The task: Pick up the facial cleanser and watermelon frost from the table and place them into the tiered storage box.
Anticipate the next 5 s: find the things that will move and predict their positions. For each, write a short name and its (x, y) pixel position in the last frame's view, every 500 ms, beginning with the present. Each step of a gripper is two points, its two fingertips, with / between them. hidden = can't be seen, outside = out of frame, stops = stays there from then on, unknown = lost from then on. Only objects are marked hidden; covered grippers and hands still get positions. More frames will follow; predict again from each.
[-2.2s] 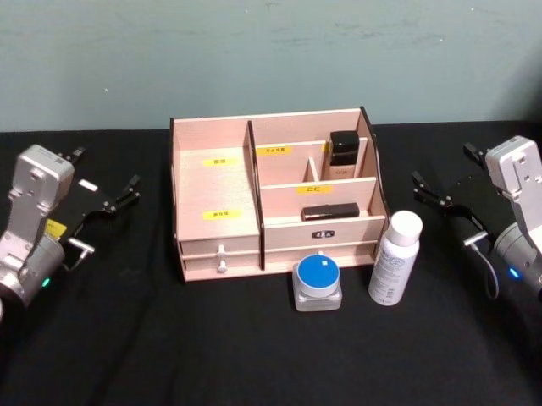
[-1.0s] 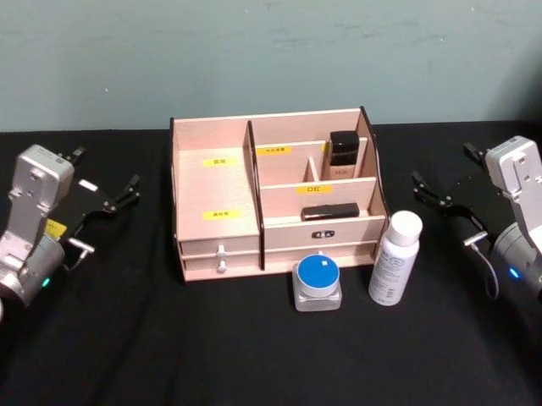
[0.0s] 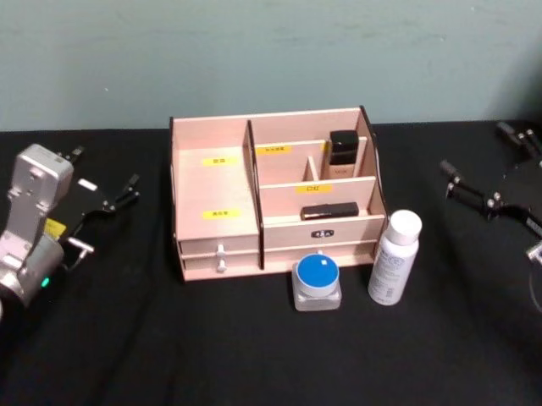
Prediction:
white bottle: (395, 258) (395, 258) (395, 258) (395, 258) (395, 258) (395, 258) (395, 258) (395, 258) (395, 255) (386, 238) (362, 204)
robot's right gripper: (446, 169)/(500, 132) (436, 238)/(485, 193) (428, 281)/(470, 238) (409, 290)/(448, 250) (387, 273)/(425, 237) (376, 264)/(414, 229) (373, 260)/(412, 226) (377, 255)/(406, 229) (380, 253)/(404, 232) (373, 238)/(398, 216) (332, 185)/(358, 158)

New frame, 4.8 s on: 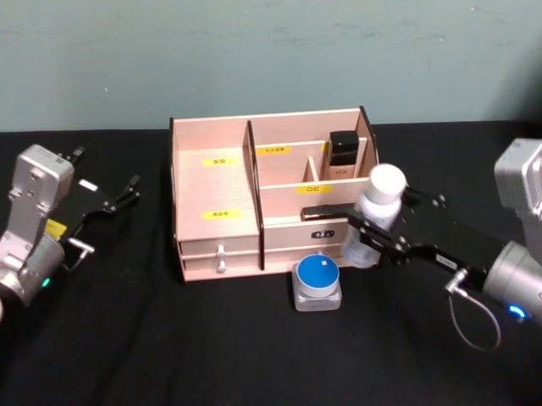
white bottle: (373, 217) (346, 185) (318, 153) (296, 128) (294, 127) (292, 133) (290, 141) (291, 151) (291, 155) stops
robot's right gripper: (353, 213)/(378, 187) (300, 153)/(327, 126) (283, 131)/(308, 107) (275, 125)/(301, 101) (276, 122)/(301, 100) (271, 129)/(296, 108) (271, 139)/(295, 117) (273, 149)/(297, 129) (274, 153)/(297, 133) (269, 157)/(303, 128) (279, 153)/(320, 117)

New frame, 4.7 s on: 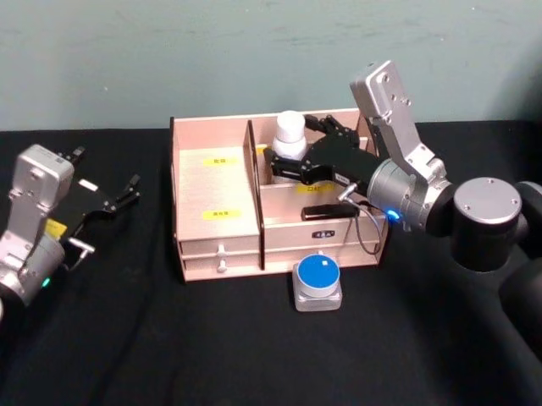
robot's right gripper: (269, 154)/(308, 121) (290, 178)/(331, 140) (318, 252)/(361, 212) (324, 296)/(367, 259) (317, 298)/(360, 263) (303, 299)/(346, 265) (299, 296)/(342, 263) (300, 295)/(344, 263) (300, 295)/(344, 263) (306, 290)/(336, 267) (306, 290)/(336, 267)

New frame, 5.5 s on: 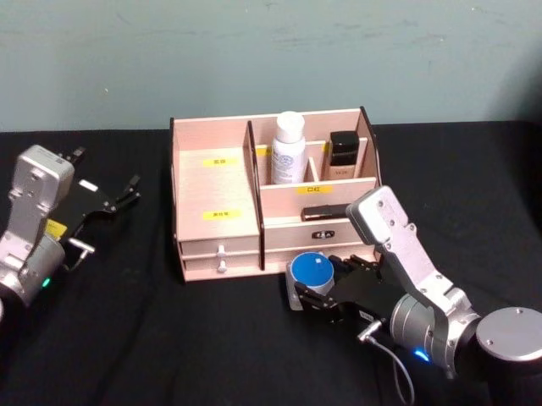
clear jar with blue lid: (311, 282) (292, 277) (266, 264) (245, 238) (234, 214) (224, 189) (217, 178) (215, 180) (216, 185) stops
robot's right gripper: (303, 287)/(333, 263) (284, 283)/(314, 254) (262, 274)/(291, 243) (236, 243)/(266, 212) (217, 216)/(248, 188) (213, 188)/(244, 163) (208, 182)/(239, 158) (207, 183)/(237, 160) (208, 188)/(238, 165) (203, 192)/(243, 162) (202, 170)/(249, 134)

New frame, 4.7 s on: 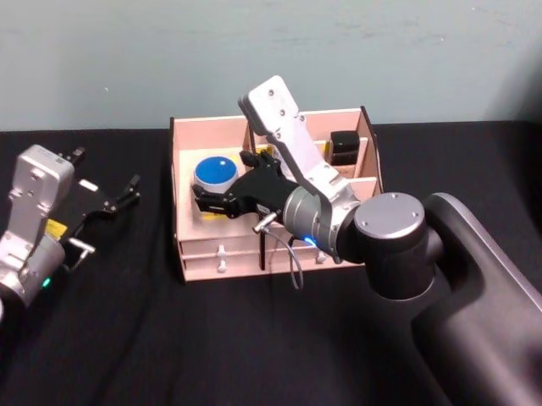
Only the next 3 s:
robot's right gripper: (201, 192)/(245, 159) (214, 154)/(264, 116) (304, 125)/(361, 93) (380, 131)/(438, 107) (401, 147)/(456, 128) stops

